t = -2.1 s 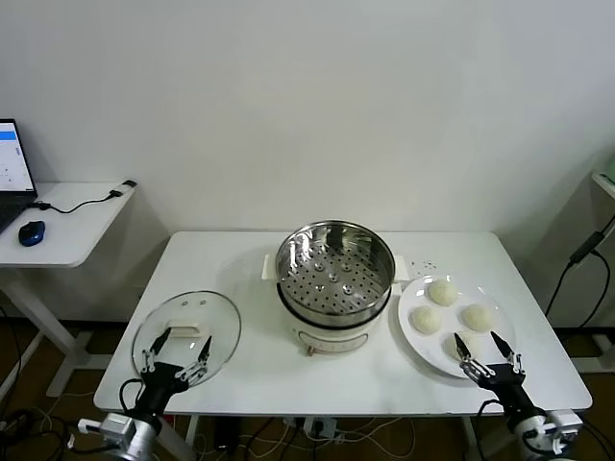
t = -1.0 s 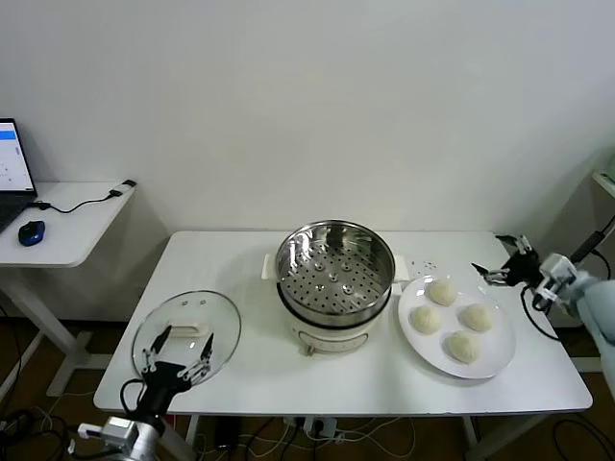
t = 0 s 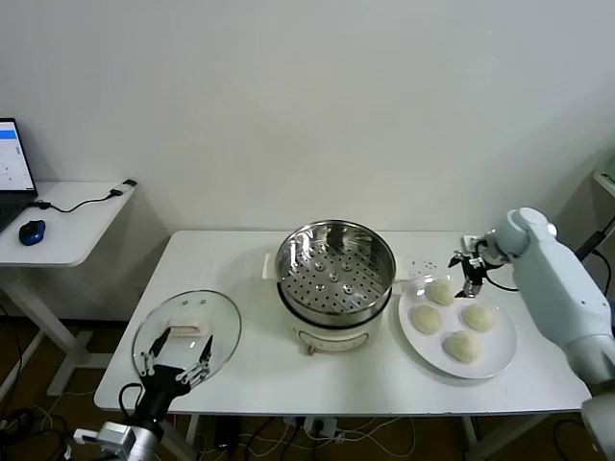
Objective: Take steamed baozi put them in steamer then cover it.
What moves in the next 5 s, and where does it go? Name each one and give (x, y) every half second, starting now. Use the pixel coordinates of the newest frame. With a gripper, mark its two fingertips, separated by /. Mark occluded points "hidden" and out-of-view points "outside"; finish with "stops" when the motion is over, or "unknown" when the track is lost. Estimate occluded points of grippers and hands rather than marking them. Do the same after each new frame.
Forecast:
white steamed baozi: (442, 292) (440, 292) (439, 292) (438, 282) (426, 238) (370, 214) (338, 231) (330, 242) (330, 252) stops
robot's right gripper: (448, 273)/(453, 303) (442, 279)/(448, 308) (442, 281)/(448, 309) (445, 275)/(448, 296) (417, 215)/(422, 237) (349, 207)/(364, 229) (322, 230)/(347, 244) (320, 244)/(345, 254) (320, 250)/(346, 260) (318, 236)/(349, 250) (372, 211)/(394, 240)

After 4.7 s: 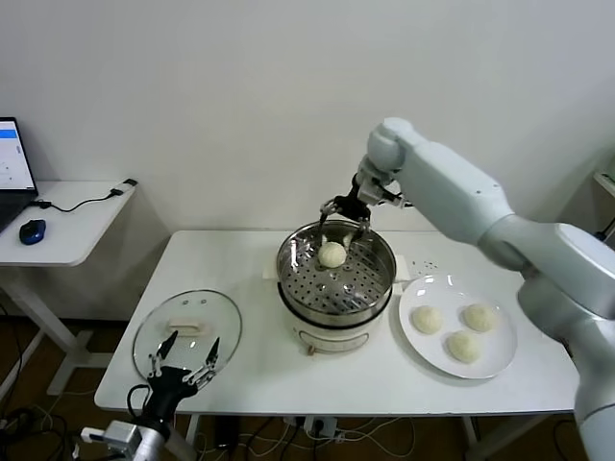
white steamed baozi: (426, 319) (426, 319) (426, 319) (426, 319) (426, 319) (426, 319) (427, 317) (396, 293) (365, 268) (333, 244) (314, 261)
robot's left gripper: (177, 332)/(218, 338) (181, 334)/(220, 338) (172, 345)/(213, 347) (170, 349)/(211, 350) (168, 352)/(209, 352) (167, 354)/(208, 354) (168, 354)/(209, 355) (169, 351)/(210, 352) (166, 342)/(208, 343) (161, 338)/(204, 338) (161, 335)/(204, 335)
robot's right gripper: (328, 222)/(359, 241) (406, 219)/(420, 251) (435, 262)/(441, 295) (426, 287)/(432, 318) (420, 304)/(425, 335) (423, 307)/(427, 337) (428, 310)/(430, 328) (435, 273)/(438, 291) (397, 231)/(400, 249) (326, 239)/(330, 257) (301, 258)/(304, 276)

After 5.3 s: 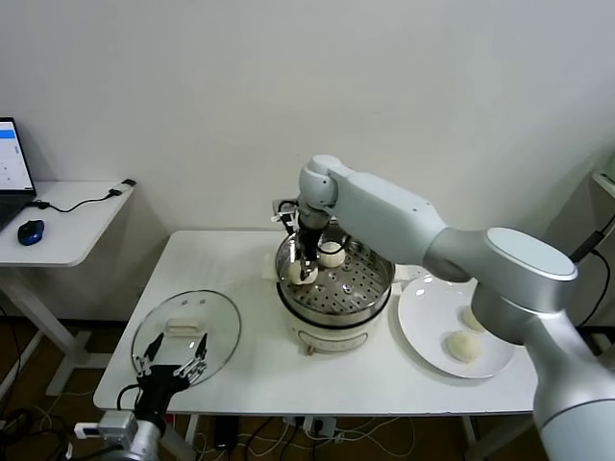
white steamed baozi: (463, 346) (463, 346) (463, 346) (463, 346) (463, 346) (463, 346) (463, 345) (463, 344) (463, 343) (453, 289) (383, 239)
robot's left gripper: (162, 335)/(204, 335) (164, 336)/(207, 336) (167, 336)/(209, 336) (170, 340)/(212, 341) (169, 343)/(211, 343) (167, 345)/(208, 345) (166, 346)/(208, 346) (165, 346)/(206, 346) (166, 346)/(207, 346) (169, 338)/(210, 338) (167, 334)/(210, 334)
robot's right gripper: (301, 266)/(304, 284) (302, 255)/(307, 285) (358, 223)/(365, 254) (441, 263)/(449, 296) (458, 303)/(469, 336) (453, 322)/(465, 354) (456, 331)/(468, 364) (461, 331)/(473, 364) (465, 333)/(471, 353) (459, 269)/(464, 289) (375, 233)/(389, 251)

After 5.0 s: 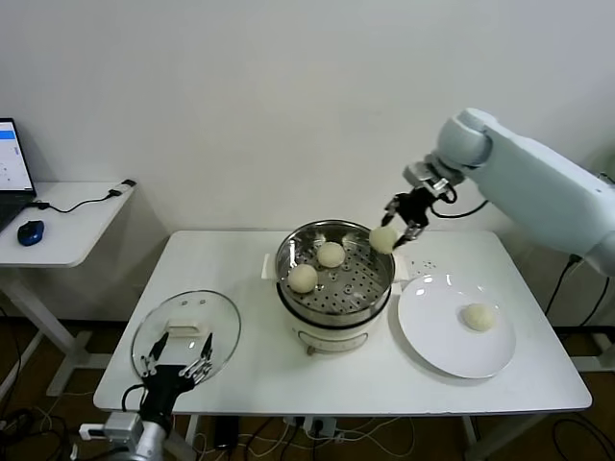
white steamed baozi: (383, 239) (343, 262) (335, 286) (335, 300) stops
robot's left gripper: (167, 334)/(210, 334) (162, 328)/(205, 328) (162, 327)/(205, 327) (160, 325)/(204, 325) (163, 322)/(207, 323) (170, 320)/(214, 321) (175, 327)/(217, 328) (174, 336)/(216, 336) (176, 339)/(217, 339) stops
robot's right gripper: (375, 233)/(389, 251) (328, 257)/(351, 265) (324, 285)/(347, 286) (324, 303)/(347, 303) (324, 278)/(362, 284) (380, 231)/(413, 257) (456, 247)/(469, 282) (471, 280)/(480, 312) (472, 297)/(482, 327) (474, 305)/(485, 335) (473, 305)/(483, 334)

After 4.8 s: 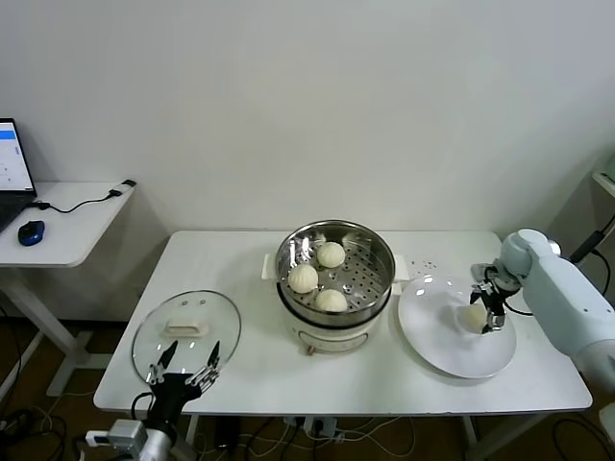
white steamed baozi: (476, 317) (476, 313) (458, 271) (410, 236) (373, 253) (368, 274) stops
robot's left gripper: (177, 342)/(218, 342) (178, 343)/(219, 343) (176, 342)/(218, 342) (176, 333)/(217, 334) (173, 330)/(215, 330) (173, 330)/(215, 330) (174, 330)/(215, 329) (168, 318)/(210, 314) (153, 305)/(198, 303) (143, 304)/(184, 316) (153, 308)/(169, 330)
robot's right gripper: (473, 305)/(484, 335) (475, 308)/(482, 329) (460, 266)/(466, 288) (406, 224)/(414, 246) (370, 248)/(380, 268) (364, 266)/(374, 288) (364, 240)/(373, 270) (354, 164)/(343, 199) (434, 166)/(400, 184) (499, 249)/(462, 248) (533, 277)/(495, 271)

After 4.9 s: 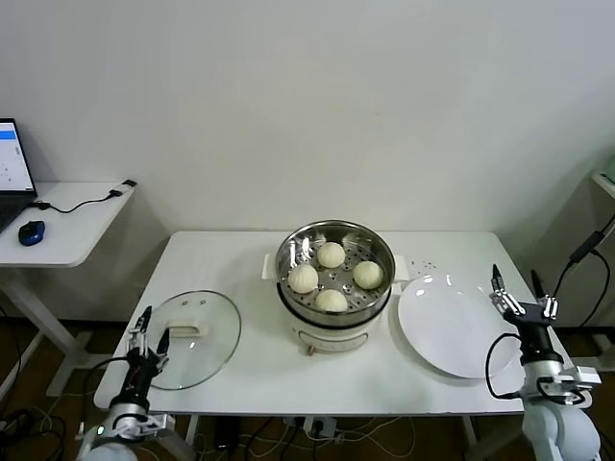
glass lid with white handle: (186, 340) (186, 340) (186, 340) (186, 340) (186, 340) (174, 339) (175, 336) (186, 302) (262, 258) (304, 255) (331, 263)
robot's left gripper: (149, 307)/(169, 329) (167, 311)/(176, 333) (172, 305)/(180, 327) (170, 292)/(179, 314) (169, 290)/(179, 309) (167, 301)/(170, 307) (155, 304)/(157, 307) (156, 271)/(159, 273) (227, 220)/(229, 224) (301, 211)/(302, 215) (317, 219)/(318, 223)
robot's right gripper: (530, 274)/(491, 268) (538, 284)/(500, 276) (543, 288)/(505, 279) (545, 294)/(506, 284) (547, 296)/(508, 286) (544, 295)/(505, 286) (541, 293)/(503, 284) (537, 294)/(499, 286) (542, 299)/(503, 290) stops

